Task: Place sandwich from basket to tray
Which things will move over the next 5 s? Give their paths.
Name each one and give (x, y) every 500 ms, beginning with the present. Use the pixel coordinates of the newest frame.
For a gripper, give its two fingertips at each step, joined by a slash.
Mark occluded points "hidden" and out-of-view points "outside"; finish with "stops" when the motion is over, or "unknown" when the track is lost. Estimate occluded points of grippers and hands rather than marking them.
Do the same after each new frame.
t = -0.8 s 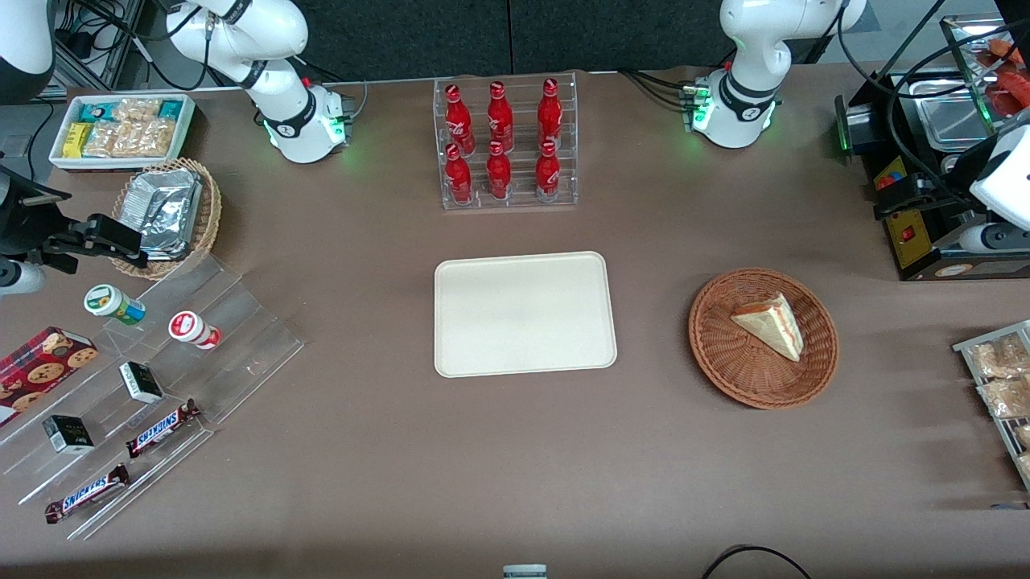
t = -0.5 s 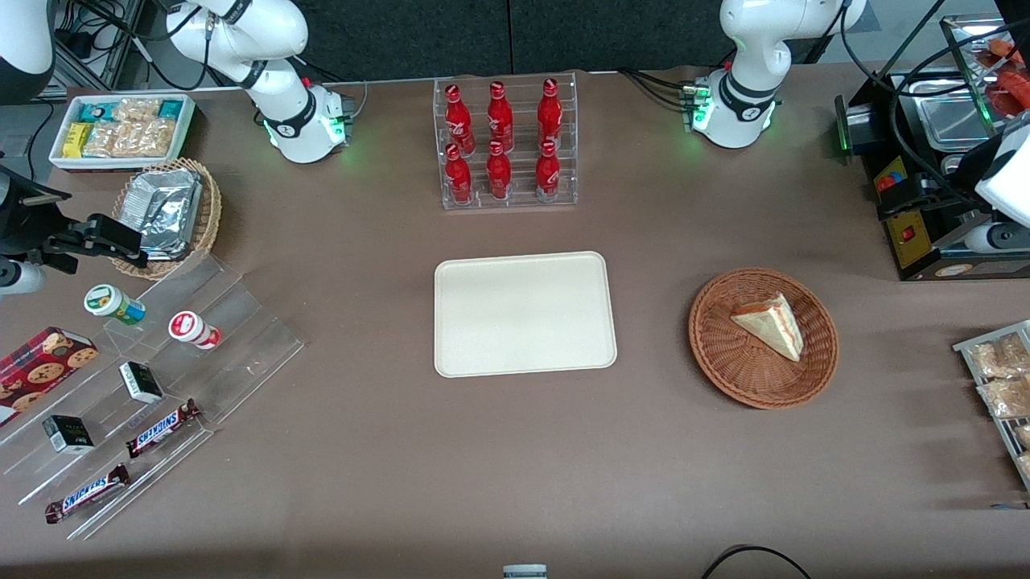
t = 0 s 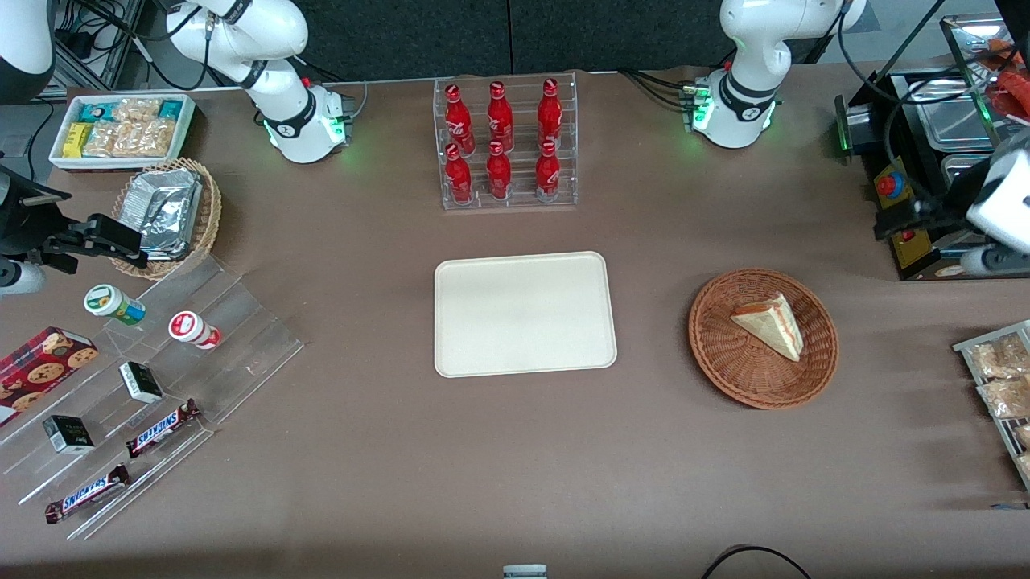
triangular sandwich: (772, 325) (772, 325) (772, 325) (772, 325) (772, 325) (773, 325) (775, 324) (766, 320) (729, 312) (660, 314) (604, 314)
gripper: (879, 236)/(943, 229) (825, 302)/(872, 278) (784, 325)/(813, 291) (773, 325)/(794, 289) (765, 327)/(786, 292) (759, 329)/(779, 295) (765, 322)/(773, 307) (774, 307)/(779, 299) (726, 289)/(733, 284) (644, 283)/(651, 280) (564, 292)/(571, 290)

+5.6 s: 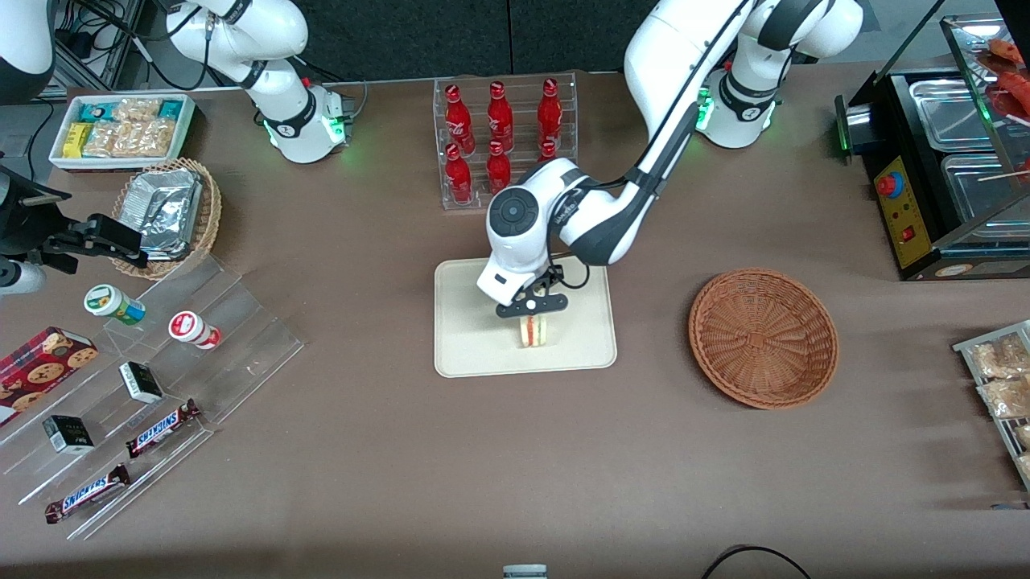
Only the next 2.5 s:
gripper: (529, 293)/(536, 292) (519, 287)/(526, 286) (504, 290)/(538, 286) (518, 280)/(565, 269) (602, 265)/(655, 245) (750, 229)/(811, 212)

